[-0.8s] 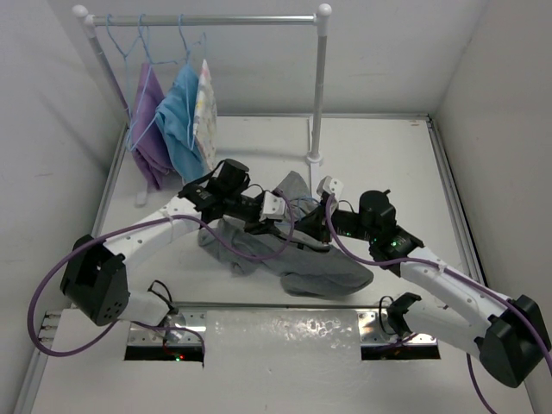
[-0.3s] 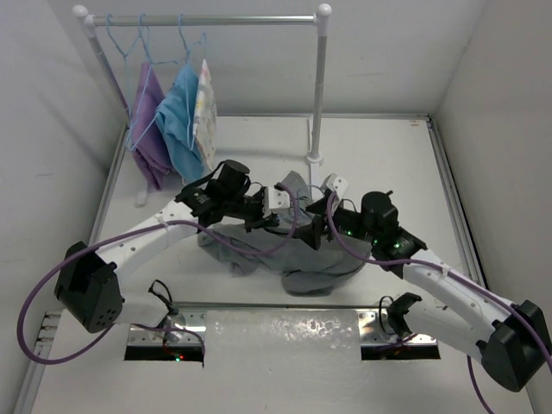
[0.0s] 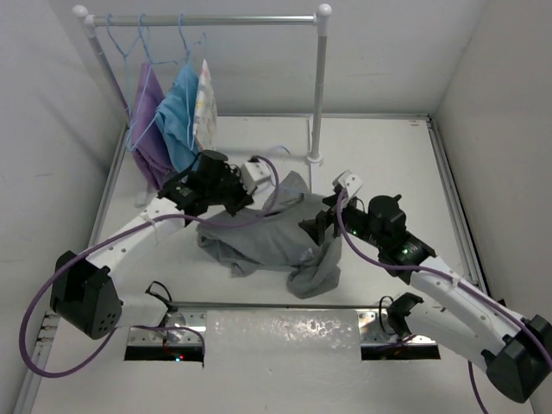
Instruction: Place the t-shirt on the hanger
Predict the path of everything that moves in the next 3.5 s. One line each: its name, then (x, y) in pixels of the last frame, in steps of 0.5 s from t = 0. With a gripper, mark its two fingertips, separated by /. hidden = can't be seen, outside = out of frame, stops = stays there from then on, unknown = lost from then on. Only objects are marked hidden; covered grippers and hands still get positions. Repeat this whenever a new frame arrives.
grey t-shirt: (275, 235) (251, 194) (232, 169) (238, 162) (246, 155) (250, 150) stops
light blue wire hanger: (267, 200) (236, 130) (217, 85) (225, 81) (233, 78) stops
robot's left gripper: (252, 199)/(253, 201) (215, 144)/(217, 145) (207, 92)/(209, 93) (221, 73)/(223, 74) (224, 96)/(234, 101) (211, 107)/(240, 125) (239, 218)/(250, 243) (236, 234)/(245, 257)
robot's right gripper: (300, 222)/(322, 200) (318, 215)/(345, 198) (320, 217)/(348, 200) (320, 220)/(347, 203) (321, 224)/(350, 210) (335, 233)/(365, 226) (354, 239)/(386, 237) (360, 220)/(392, 222)

